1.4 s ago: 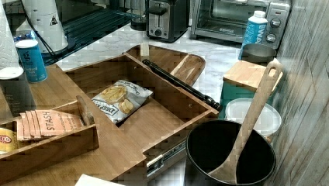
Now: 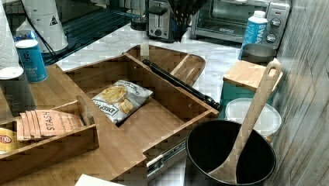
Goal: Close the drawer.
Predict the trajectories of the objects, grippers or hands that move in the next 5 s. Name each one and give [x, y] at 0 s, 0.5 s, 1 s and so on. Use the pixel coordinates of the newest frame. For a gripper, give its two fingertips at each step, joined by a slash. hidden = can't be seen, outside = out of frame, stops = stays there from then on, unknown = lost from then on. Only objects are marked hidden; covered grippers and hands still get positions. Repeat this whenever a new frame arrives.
wooden drawer with black handle: [140, 104] [140, 104] [140, 104] [140, 104] [140, 104] [140, 104] [140, 104] [132, 108] [119, 114] [104, 121] [84, 130]
bag of potato chips: [122, 101] [122, 101] [122, 101] [122, 101] [122, 101] [122, 101] [122, 101] [113, 105] [98, 112] [86, 117] hidden
black robot gripper: [180, 42]/[177, 40] [192, 61]/[188, 59] [201, 75]/[197, 72] [202, 79]/[198, 77] [200, 83]/[196, 81] [198, 87]/[194, 85] [192, 89]/[188, 86] [180, 94]/[177, 90] [166, 100]/[162, 97] [151, 108]/[147, 105] [131, 119]/[127, 116]

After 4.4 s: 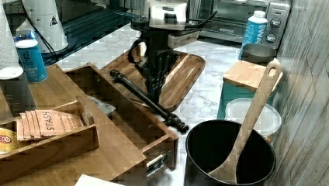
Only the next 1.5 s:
wooden drawer with black handle: [108, 119] [88, 128] [76, 134] [76, 134]
black robot gripper: [155, 106]/[151, 103] [135, 117]/[131, 114] [123, 124]/[119, 120] [123, 124]/[119, 120]

